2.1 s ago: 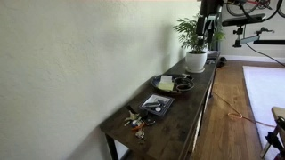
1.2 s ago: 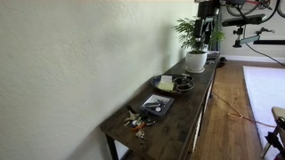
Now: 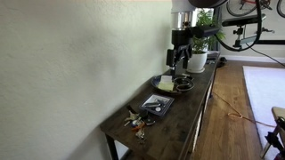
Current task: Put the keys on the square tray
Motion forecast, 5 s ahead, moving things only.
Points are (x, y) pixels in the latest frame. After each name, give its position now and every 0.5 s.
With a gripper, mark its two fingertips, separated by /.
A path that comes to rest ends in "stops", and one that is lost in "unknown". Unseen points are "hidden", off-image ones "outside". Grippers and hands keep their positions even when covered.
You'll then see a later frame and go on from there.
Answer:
gripper: (184, 68)/(174, 74) (182, 71)/(171, 77) (182, 75)/(171, 82) (175, 88)/(163, 96) (166, 97)/(152, 105) (159, 106)/(144, 117) (158, 107)/(144, 118) (158, 113)/(144, 124) (151, 119)/(136, 131) (147, 124)/(132, 137) (144, 130)/(135, 138)

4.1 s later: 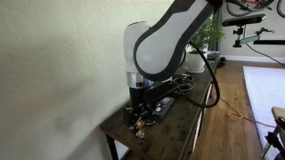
gripper: (150, 120)/(134, 132) (147, 126)/(132, 138) (143, 132)/(136, 138) (140, 134)/(139, 135) (142, 126)/(141, 127) (146, 110)/(145, 111) (152, 115)/(144, 120) (153, 120)/(138, 132) (147, 124)/(131, 137) (144, 125)/(129, 137) (142, 131)/(133, 139)

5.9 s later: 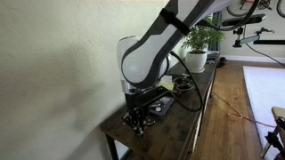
small silver keys: (139, 132) (139, 124) (139, 116) (140, 108) (147, 95) (155, 91) (160, 95) (159, 97) (159, 98) (158, 100) (157, 101)
gripper: (142, 130)/(138, 133) (138, 124)/(136, 125) (137, 117)/(135, 118) (138, 103)/(136, 104) (146, 90)/(144, 90) (155, 86)/(153, 87) (161, 91)/(159, 92) (163, 97)/(161, 97) (161, 96)/(159, 97) (157, 95)/(154, 96) (160, 95)/(151, 99)

